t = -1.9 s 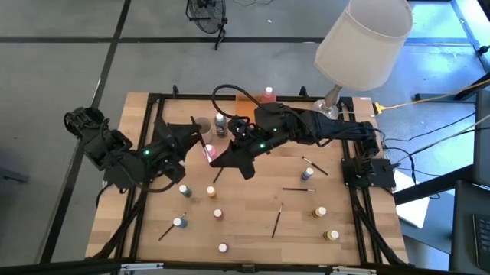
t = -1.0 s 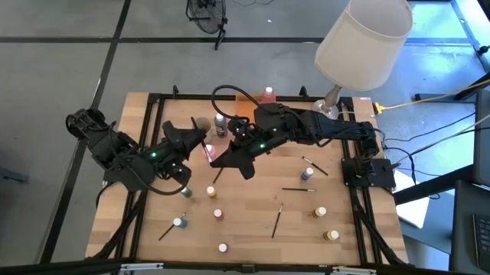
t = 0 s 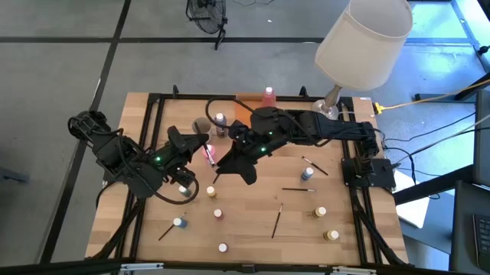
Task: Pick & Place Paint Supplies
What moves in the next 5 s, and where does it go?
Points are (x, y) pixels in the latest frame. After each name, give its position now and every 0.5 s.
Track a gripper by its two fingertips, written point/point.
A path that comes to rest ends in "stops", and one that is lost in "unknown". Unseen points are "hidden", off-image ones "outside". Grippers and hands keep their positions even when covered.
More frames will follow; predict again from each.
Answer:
black-handled paintbrush: (204, 145) (181, 127) (161, 115) (164, 115) (168, 110) (180, 116) (185, 114) (190, 118) (194, 118) (199, 118) (201, 121)
robot's left gripper: (208, 135)/(208, 136) (189, 119)/(190, 120) (171, 111)/(171, 112) (172, 111)/(172, 112) (180, 112)/(180, 113) (190, 119)/(190, 119) (192, 114)/(192, 115) (195, 117)/(195, 118) (202, 117)/(202, 118) (204, 119)/(204, 120) (206, 123)/(206, 124)
robot's right gripper: (217, 173)/(218, 166) (231, 205)/(228, 194) (235, 207)/(233, 195) (240, 203)/(237, 191) (236, 183)/(233, 172) (233, 171)/(230, 160) (234, 171)/(231, 160) (233, 165)/(231, 154) (232, 160)/(230, 149) stops

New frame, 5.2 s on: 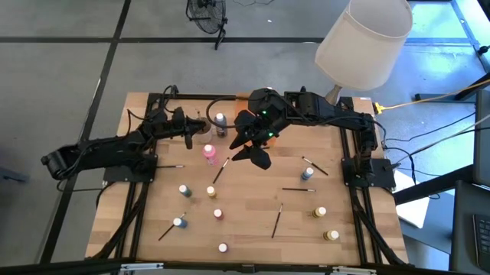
robot's left gripper: (206, 122)/(206, 124) (206, 122)/(206, 124) (206, 123)/(206, 125) (204, 118)/(204, 120) (201, 128)/(200, 130) (202, 132)/(200, 136) (188, 120)/(183, 124) (190, 130)/(185, 137) (204, 153)/(201, 160) (218, 150)/(215, 163) (200, 150)/(200, 161)
robot's right gripper: (232, 160)/(230, 149) (232, 160)/(230, 149) (232, 160)/(230, 149) (234, 163)/(231, 153) (235, 169)/(232, 158) (236, 173)/(233, 163) (237, 180)/(233, 169) (242, 200)/(238, 189) (247, 216)/(244, 203) (244, 218)/(244, 202) (236, 220)/(237, 204)

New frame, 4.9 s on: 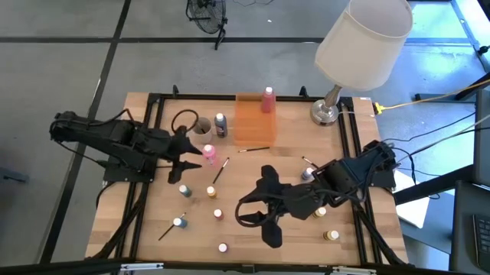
robot's left gripper: (202, 154)/(202, 165) (200, 149)/(200, 161) (204, 146)/(204, 155) (207, 147)/(207, 155) (211, 145)/(212, 153) (208, 145)/(208, 153) (207, 145)/(207, 154) (208, 144)/(209, 153) (208, 152)/(208, 161) (208, 152)/(206, 164) (205, 144)/(205, 156)

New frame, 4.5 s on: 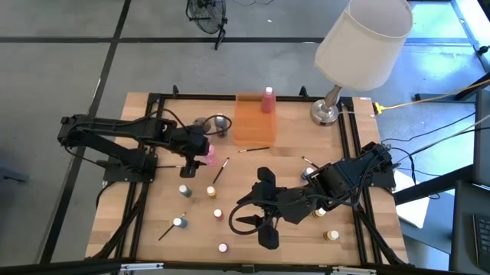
bright pink paint bottle: (210, 155) (210, 155) (210, 155) (210, 155) (210, 155) (210, 155) (207, 155) (204, 153) (206, 138) (218, 109) (234, 92)
robot's left gripper: (208, 152)/(206, 164) (205, 144)/(205, 156) (206, 139)/(208, 150) (208, 142)/(208, 153) (209, 144)/(210, 154) (209, 145)/(210, 153) (209, 148)/(209, 154) (202, 145)/(203, 151) (203, 128)/(205, 135) (211, 99)/(214, 106) (232, 81)/(235, 88)
robot's right gripper: (237, 219)/(238, 203) (236, 218)/(237, 202) (236, 217)/(237, 201) (236, 217)/(238, 201) (237, 217)/(238, 201) (237, 216)/(238, 201) (237, 216)/(238, 200) (236, 216)/(236, 200) (234, 216)/(234, 199) (245, 212)/(243, 198) (256, 213)/(254, 199)

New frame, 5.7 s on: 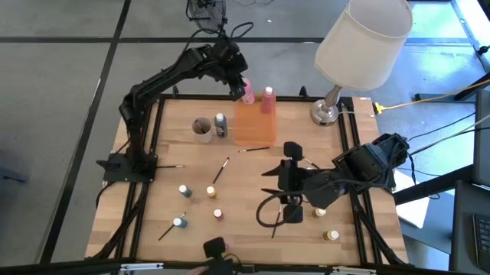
bright pink paint bottle: (247, 91) (250, 94) (252, 96) (252, 99) stops
robot's left gripper: (244, 80)/(246, 85) (250, 85)/(252, 89) (250, 84)/(252, 89) (251, 90)/(253, 94) (254, 90)/(256, 95) (253, 90)/(254, 95) (253, 90)/(255, 96) (255, 90)/(257, 96) (255, 90)/(257, 95) (255, 86)/(258, 92) (256, 76)/(258, 82)
robot's right gripper: (262, 188)/(263, 174) (263, 183)/(265, 170) (264, 180)/(265, 167) (266, 177)/(268, 164) (267, 171)/(269, 158) stops

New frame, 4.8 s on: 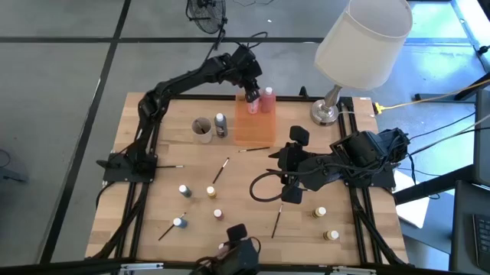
robot's left gripper: (257, 81)/(259, 88) (250, 68)/(254, 75) (226, 88)/(228, 95) (203, 124)/(204, 130) (177, 143)/(177, 150) (168, 145)/(167, 153) (170, 151)/(169, 158) (182, 162)/(181, 169) (182, 161)/(183, 168) (184, 165)/(184, 171) (185, 167)/(185, 174)
robot's right gripper: (268, 169)/(270, 157) (267, 172)/(269, 160) (269, 184)/(270, 171) (269, 191)/(270, 179) (252, 203)/(252, 191) (228, 194)/(228, 181) (222, 187)/(223, 175) (222, 186)/(223, 173) (224, 191)/(225, 178) (223, 197)/(223, 184) (219, 196)/(218, 183)

